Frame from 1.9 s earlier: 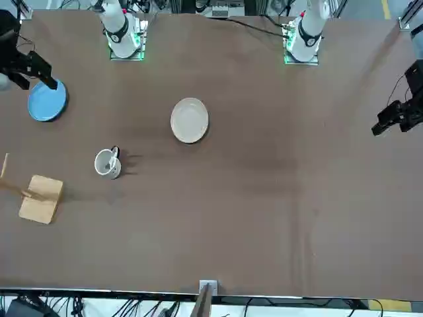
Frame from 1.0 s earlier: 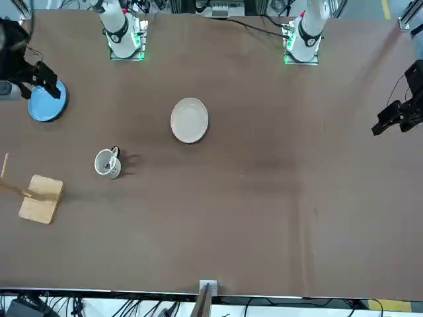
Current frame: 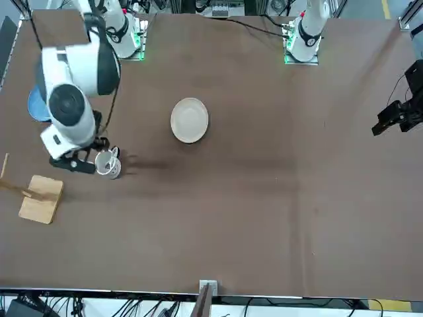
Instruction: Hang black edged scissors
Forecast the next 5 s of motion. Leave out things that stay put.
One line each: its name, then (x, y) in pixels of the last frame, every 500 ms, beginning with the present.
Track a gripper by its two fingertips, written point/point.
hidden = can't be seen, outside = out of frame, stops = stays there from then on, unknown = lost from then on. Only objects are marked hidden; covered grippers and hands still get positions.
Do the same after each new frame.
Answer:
white-handled scissors with black blades: (111, 160) hidden hidden hidden hidden hidden hidden hidden hidden (107, 159) (85, 157)
left gripper: (108, 144)/(102, 150) (120, 151)/(114, 157) (123, 155)/(117, 160) (120, 155)/(114, 160) (118, 155)/(113, 160) (117, 155)/(112, 159) (115, 156)/(112, 158) (115, 155)/(112, 157) (114, 154)/(111, 156) (110, 152)/(107, 154) (85, 150)/(82, 152)

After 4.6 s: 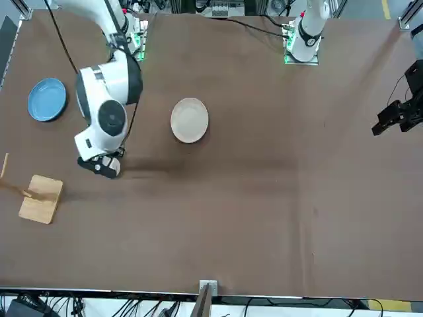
white-handled scissors with black blades: (107, 159) (78, 157) (49, 154) (20, 152) (14, 175) (10, 187) (8, 188) (6, 185) (4, 182) (5, 179) (4, 178)
left gripper: (108, 152)/(106, 154) (77, 149)/(74, 152) (46, 147)/(43, 150) (15, 144)/(12, 148) (5, 165)/(2, 169) outside outside outside outside outside outside

